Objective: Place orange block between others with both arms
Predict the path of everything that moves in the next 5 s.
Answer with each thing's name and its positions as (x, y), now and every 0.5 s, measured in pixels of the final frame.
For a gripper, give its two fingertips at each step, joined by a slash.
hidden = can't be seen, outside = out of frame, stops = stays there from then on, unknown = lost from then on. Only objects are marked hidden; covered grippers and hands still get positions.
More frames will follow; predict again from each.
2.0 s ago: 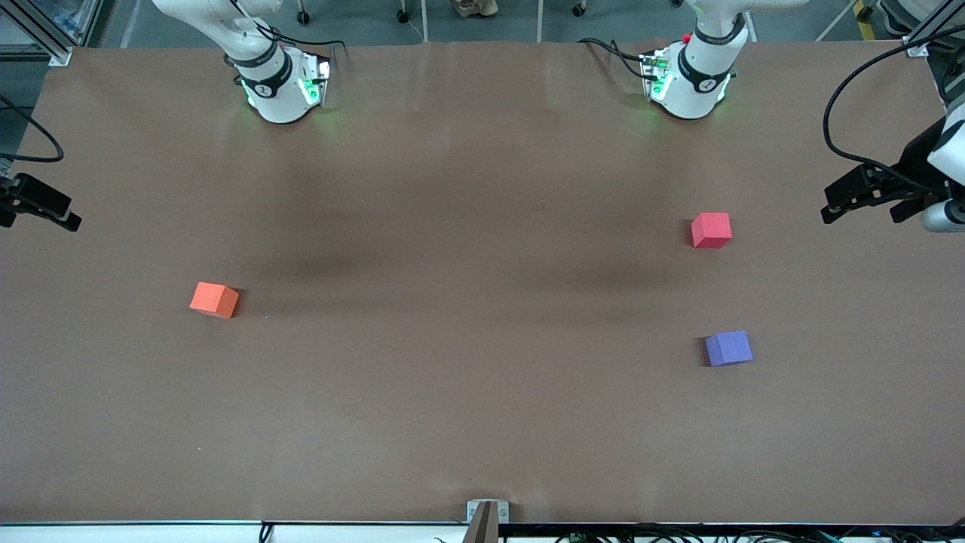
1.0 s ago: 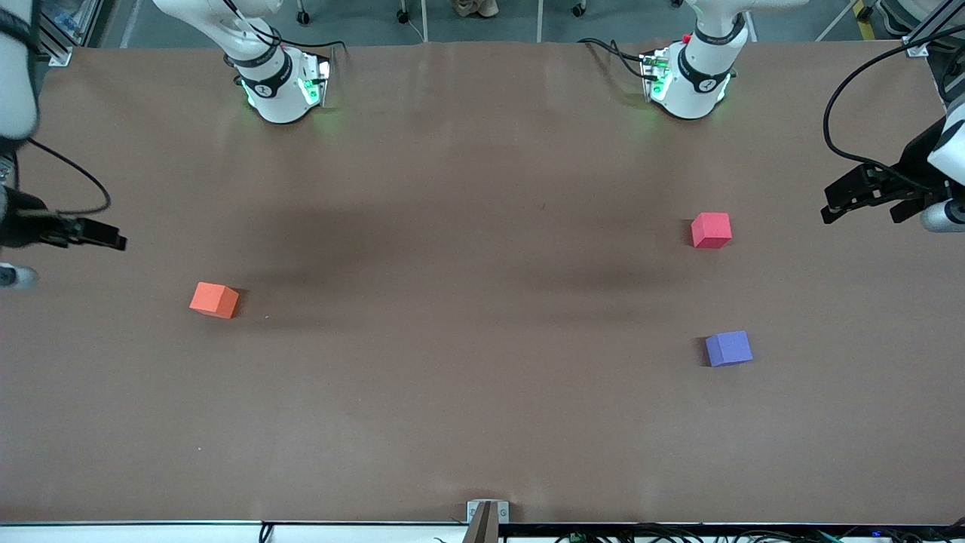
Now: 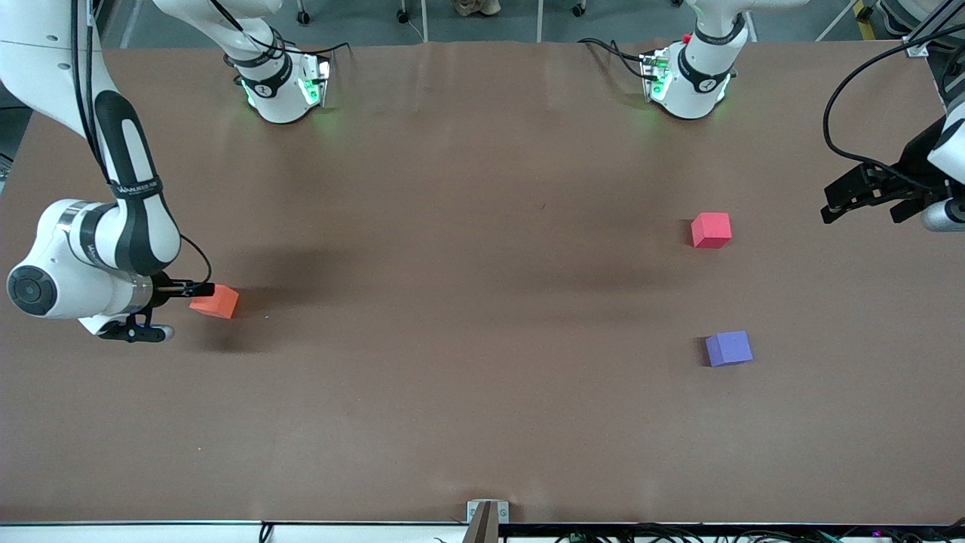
orange block: (214, 300) (214, 300) (214, 300) (282, 296) (372, 292) (446, 289) (495, 288) stops
robot's left gripper: (827, 218)/(891, 217) (827, 218)/(891, 217) (826, 218)/(890, 217) (826, 218)/(890, 217) (826, 218)/(890, 217) (826, 218)/(890, 217) (826, 218)/(890, 217) (823, 219)/(887, 218) (766, 234)/(824, 236) (621, 273)/(672, 271) (527, 290)/(572, 284)
robot's right gripper: (169, 285)/(209, 288) (180, 292)/(218, 295) (189, 295)/(224, 298) (197, 298)/(221, 299) (298, 314)/(323, 299) (439, 304)/(450, 281) (490, 299)/(492, 276) (492, 303)/(493, 269) (426, 305)/(443, 265) (288, 327)/(342, 314) (141, 329)/(200, 339)

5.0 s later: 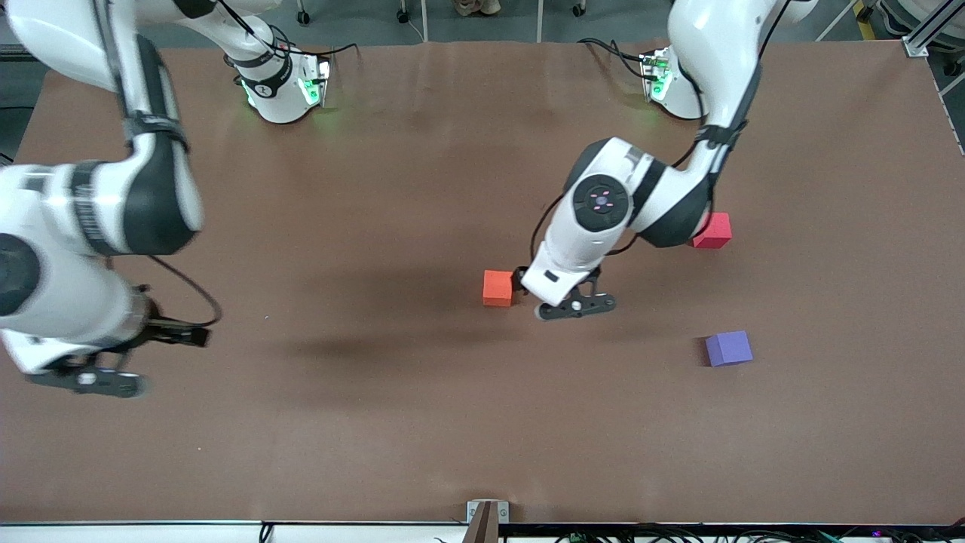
orange block: (498, 288) (498, 288) hidden hidden hidden (543, 297) (619, 301) (681, 299) (718, 297) stops
robot's left gripper: (524, 290)/(568, 284) (481, 295)/(522, 291) (479, 293)/(519, 291) (482, 296)/(517, 294) (484, 299)/(509, 296) (531, 313)/(557, 307) (608, 318)/(634, 311) (672, 311)/(698, 305) (713, 309)/(739, 304) (709, 302)/(733, 298) (709, 300)/(732, 296)
robot's right gripper: (132, 328)/(191, 340) (37, 296)/(94, 312) outside/(53, 259) outside/(61, 251) (20, 246)/(81, 252) (14, 238)/(75, 244) (13, 238)/(77, 243) (6, 239)/(71, 241) (12, 234)/(76, 235) (22, 231)/(86, 235) (22, 225)/(86, 229)

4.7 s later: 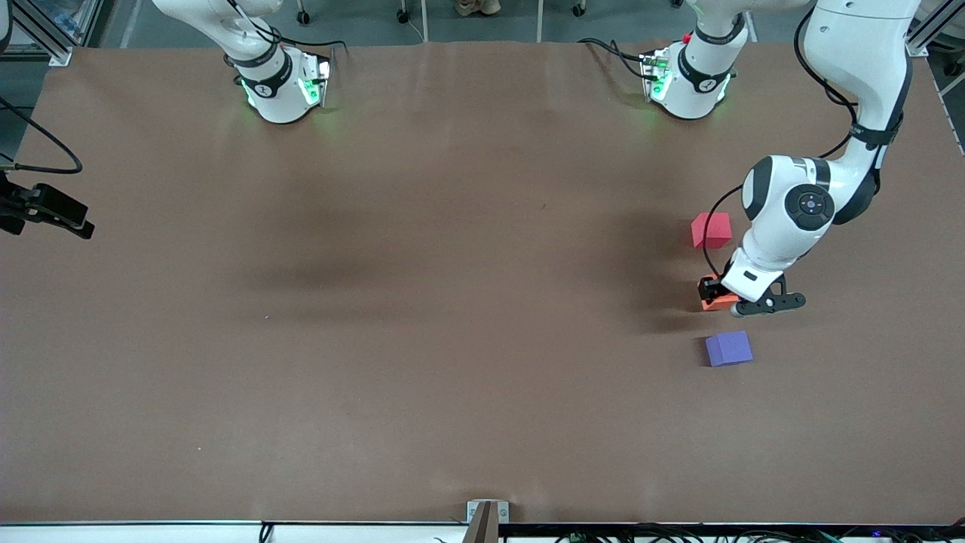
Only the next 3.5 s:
robot's left gripper: (709, 301)/(733, 298) (706, 299)/(730, 296) (705, 299)/(728, 297) (699, 300)/(738, 297) (723, 292)/(768, 288) (772, 268)/(826, 263) (808, 247)/(869, 244) (826, 234)/(893, 234)
robot's right gripper: (24, 229)/(88, 233) (27, 216)/(90, 220) (22, 207)/(86, 209) (26, 202)/(89, 205) (28, 201)/(91, 203) (18, 214)/(84, 216) stops

